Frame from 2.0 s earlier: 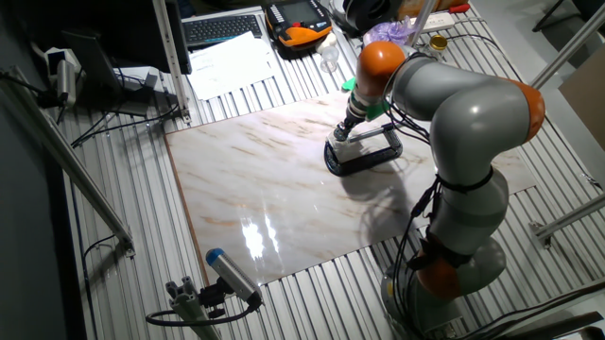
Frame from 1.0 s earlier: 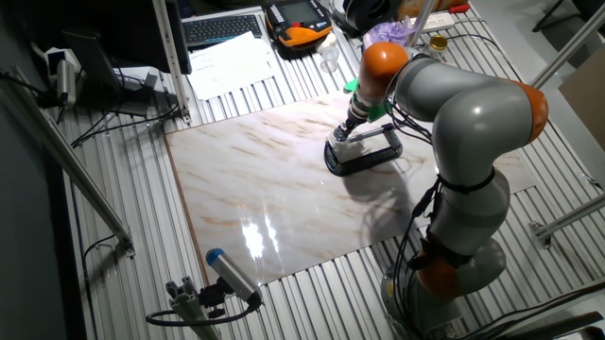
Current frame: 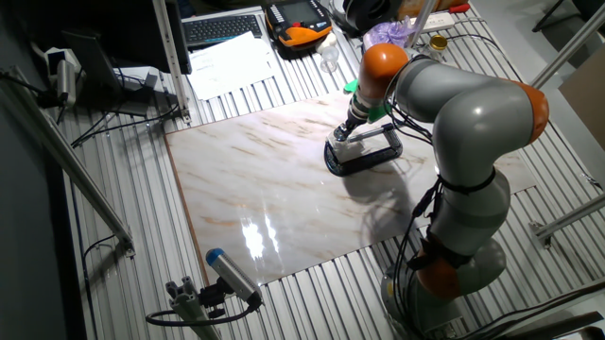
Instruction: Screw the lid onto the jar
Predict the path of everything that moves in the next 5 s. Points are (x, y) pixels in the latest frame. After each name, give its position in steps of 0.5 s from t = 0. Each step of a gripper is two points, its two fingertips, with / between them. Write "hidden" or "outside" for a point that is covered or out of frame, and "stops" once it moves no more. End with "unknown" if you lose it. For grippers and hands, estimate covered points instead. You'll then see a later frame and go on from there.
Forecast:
gripper: (346, 132)/(346, 132) (346, 132)/(346, 132) (346, 132)/(346, 132) (344, 133)/(347, 131) (339, 133)/(351, 129) (336, 134)/(353, 128) (336, 134)/(353, 128) (337, 134)/(349, 130) (332, 136)/(349, 130) stops

